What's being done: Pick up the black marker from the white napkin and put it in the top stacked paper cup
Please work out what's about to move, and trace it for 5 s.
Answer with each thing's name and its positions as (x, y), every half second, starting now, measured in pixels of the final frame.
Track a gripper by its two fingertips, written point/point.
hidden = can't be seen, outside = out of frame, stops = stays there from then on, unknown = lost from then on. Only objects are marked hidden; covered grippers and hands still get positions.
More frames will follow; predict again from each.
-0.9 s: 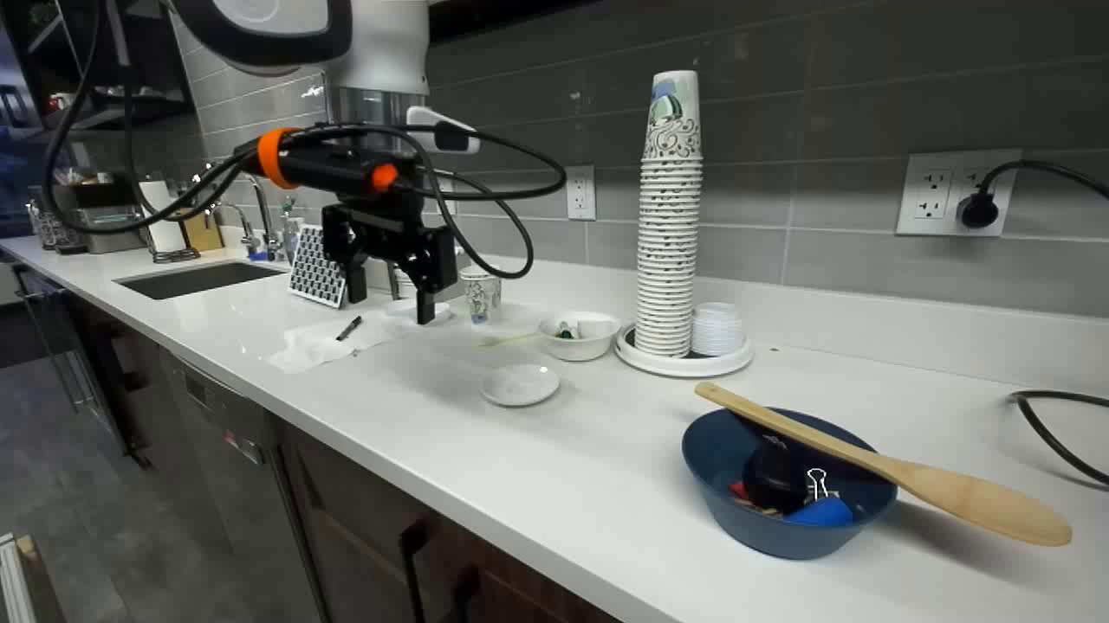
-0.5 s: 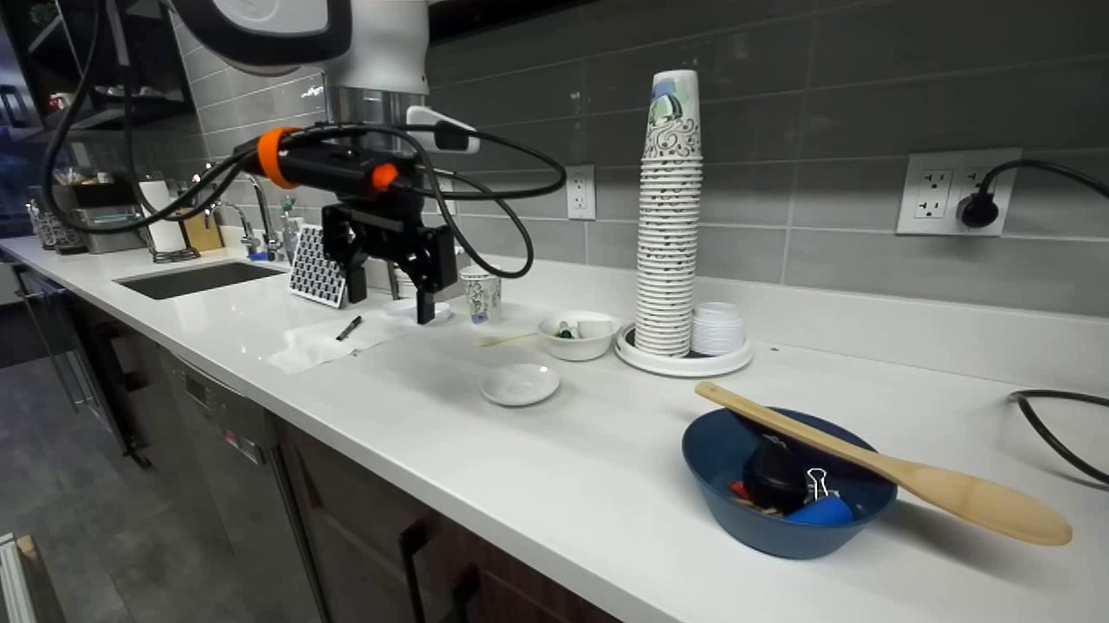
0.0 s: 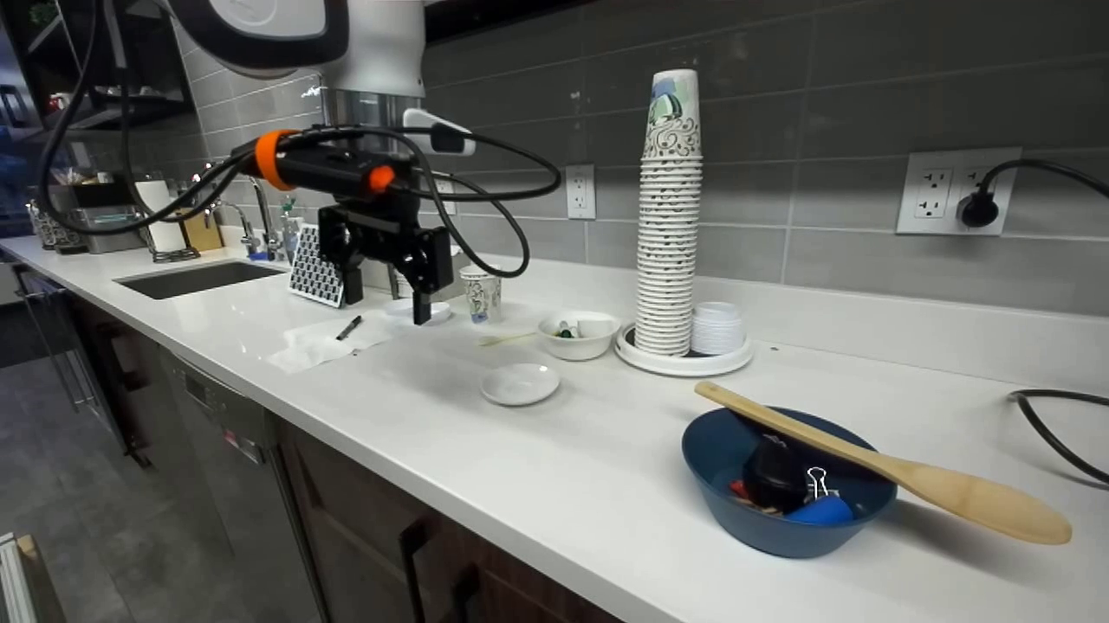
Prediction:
gripper: (420, 323)/(357, 305) (366, 310)/(307, 302) (322, 284)/(267, 287) (323, 285)/(269, 287) (296, 291)/(244, 298) (304, 268)/(258, 280) (318, 274)/(274, 282) (327, 288)/(284, 294) (344, 315)/(310, 318) (353, 326)/(326, 328) (348, 332)/(341, 333)

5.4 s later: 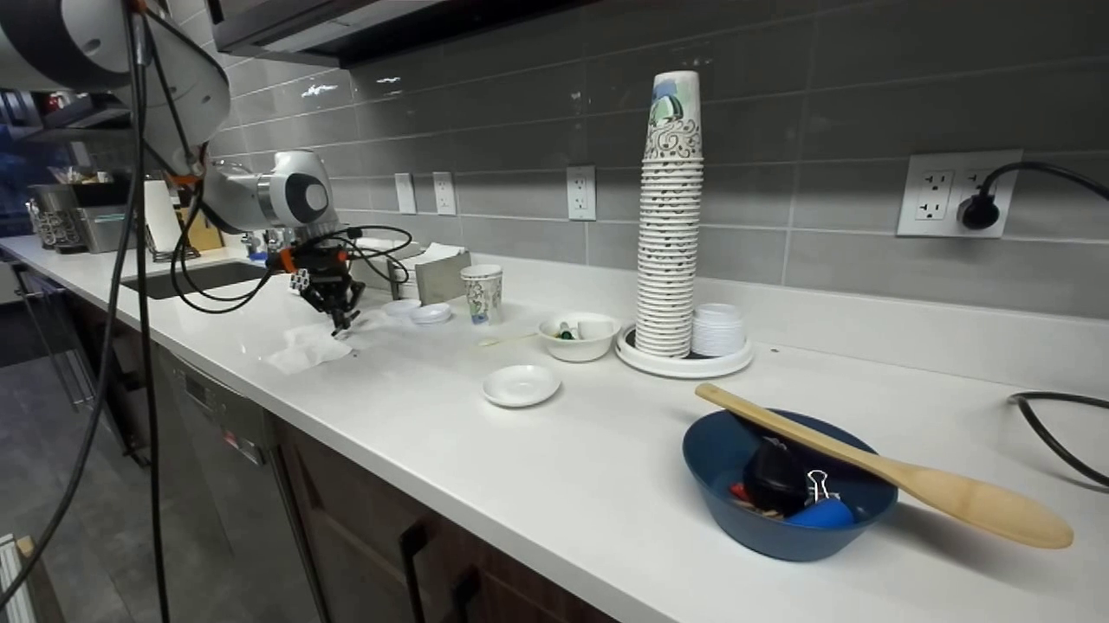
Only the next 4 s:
black marker: (347, 324) (370, 269) (407, 239) (450, 222) (470, 222) (478, 232) (482, 246) (484, 262) (487, 278)
gripper: (346, 327)/(341, 328) (361, 274)/(356, 274) (381, 252)/(377, 252) (443, 227)/(440, 226) (484, 224)/(480, 224) (479, 238)/(475, 238) (489, 241)/(486, 241) (491, 243)/(478, 242) (498, 242)/(473, 243)

